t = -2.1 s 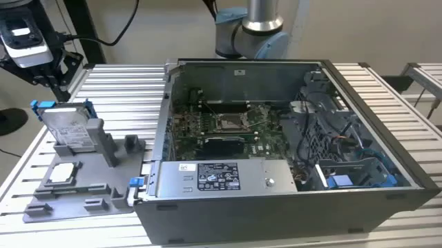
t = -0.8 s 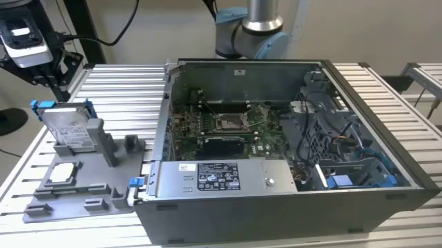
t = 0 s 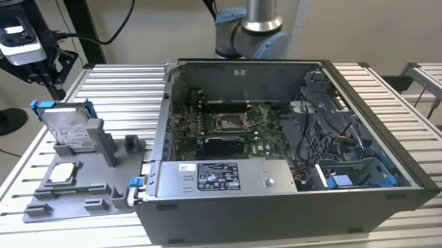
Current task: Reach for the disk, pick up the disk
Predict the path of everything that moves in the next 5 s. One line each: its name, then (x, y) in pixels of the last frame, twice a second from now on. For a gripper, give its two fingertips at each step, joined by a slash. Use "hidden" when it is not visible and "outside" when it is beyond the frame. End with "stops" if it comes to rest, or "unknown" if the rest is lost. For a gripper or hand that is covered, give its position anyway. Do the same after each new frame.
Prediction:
black two-finger gripper: (58, 99)/(63, 98) (52, 98)/(57, 97) (47, 97)/(52, 96) (44, 96)/(49, 95) (41, 96)/(46, 95) (38, 95)/(43, 95) stops

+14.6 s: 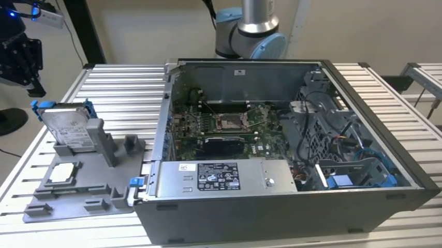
black two-finger gripper: (37, 96)/(39, 94) (36, 98)/(41, 93) (34, 100)/(43, 91) (32, 102)/(45, 89) (30, 104)/(47, 87) (32, 106)/(48, 90) (34, 108)/(49, 92) (35, 110)/(51, 94) (36, 112)/(52, 95) (38, 113)/(53, 97) (39, 115)/(54, 98)

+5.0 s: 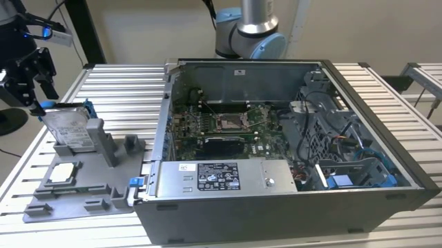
black two-finger gripper: (39, 115)/(54, 98) (41, 116)/(55, 99) (43, 117)/(57, 100) (45, 119)/(59, 102) (47, 121)/(60, 104) (49, 123)/(62, 106) (51, 125)/(64, 108) (53, 128)/(66, 111) (55, 130)/(68, 113) (56, 132)/(69, 115) (57, 134)/(70, 117)

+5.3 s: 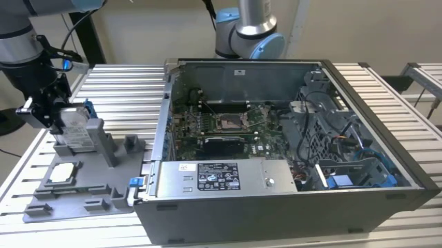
hard disk in blue caddy: (71, 127) (71, 127) (71, 127) (72, 126) (73, 125) (73, 125) (73, 125) (73, 125) (72, 123) (70, 120) (68, 117)

